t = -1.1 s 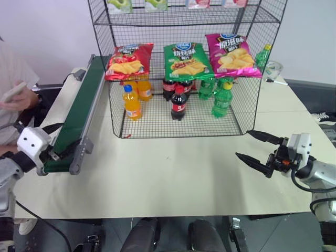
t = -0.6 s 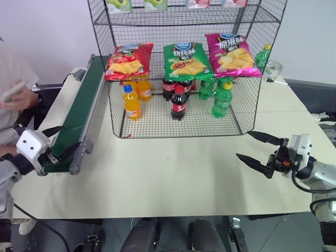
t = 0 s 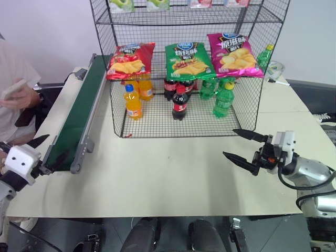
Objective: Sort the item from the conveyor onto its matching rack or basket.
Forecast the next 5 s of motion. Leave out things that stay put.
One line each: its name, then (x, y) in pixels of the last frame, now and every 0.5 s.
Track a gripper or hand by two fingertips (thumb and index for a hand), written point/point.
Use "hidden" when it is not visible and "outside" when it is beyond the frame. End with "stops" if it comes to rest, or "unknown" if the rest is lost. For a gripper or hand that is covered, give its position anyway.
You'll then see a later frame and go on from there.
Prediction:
red chip bag: (129, 62) (129, 62) (106, 58) (67, 52) (70, 37) (94, 59) (92, 73) (86, 86) (80, 100) (72, 119) (62, 141)
white phone: (13, 89) (7, 77) (3, 66) (2, 61) (2, 57) (3, 52) (7, 67) (9, 87) (10, 94) stops
left gripper: (50, 135)/(69, 151) (43, 132)/(65, 147) (44, 136)/(66, 151) (49, 142)/(70, 156) (51, 146)/(72, 160) (51, 151)/(70, 165) (48, 152)/(68, 167) (44, 156)/(61, 170) (39, 161)/(52, 174) (38, 163)/(52, 176) (45, 159)/(59, 172)
right gripper: (233, 130)/(223, 152) (228, 130)/(218, 152) (226, 130)/(217, 153) (225, 131)/(216, 153) (224, 131)/(216, 153) (223, 131)/(215, 153) (223, 132)/(214, 154) (215, 138)/(208, 163) (204, 147)/(202, 174) stops
hand on the left: outside outside (18, 74)/(21, 61) (22, 49)/(26, 38) (56, 36)/(59, 30) (87, 65)/(91, 68) (36, 102)/(39, 108) outside outside outside outside
hand on the right: (17, 80)/(1, 102) (13, 72)/(1, 86) (9, 66)/(1, 76) (7, 59)/(1, 70) (7, 55)/(1, 65) (10, 55)/(1, 61) (14, 65)/(1, 77) (15, 80)/(1, 102) (13, 84)/(1, 109) stops

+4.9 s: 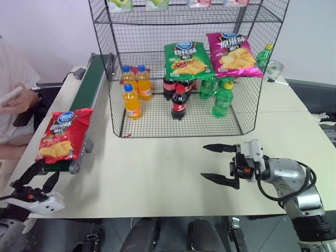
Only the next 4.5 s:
red chip bag: (64, 135) (55, 158) (58, 154) (77, 131) (122, 87) (125, 64) (127, 60) stops
white phone: (10, 96) (10, 97) (11, 97) (9, 97) (9, 97) (12, 96) (8, 97) (10, 97) (8, 99) (5, 101)
left gripper: (44, 159)/(59, 171) (47, 160)/(58, 173) (54, 158)/(57, 166) (71, 132)/(72, 141) (115, 88)/(116, 97) (122, 64)/(124, 71) (124, 53)/(127, 64) (120, 43)/(130, 68) (119, 68)/(132, 90) (103, 119)/(124, 135)
right gripper: (203, 146)/(201, 174) (203, 147)/(201, 174) (207, 143)/(203, 168) (222, 120)/(209, 141) (230, 110)/(211, 126) (223, 104)/(202, 123) (219, 104)/(198, 123) (218, 105)/(198, 124) (219, 108)/(200, 126) (232, 113)/(214, 134)
hand on the right: (15, 85)/(1, 110) (16, 86)/(1, 111) (16, 86)/(1, 111) (15, 86)/(1, 111) (14, 86)/(1, 111) (17, 85)/(1, 109) (12, 86)/(1, 111) (14, 86)/(1, 111) (12, 88)/(1, 113) (8, 91)/(1, 116)

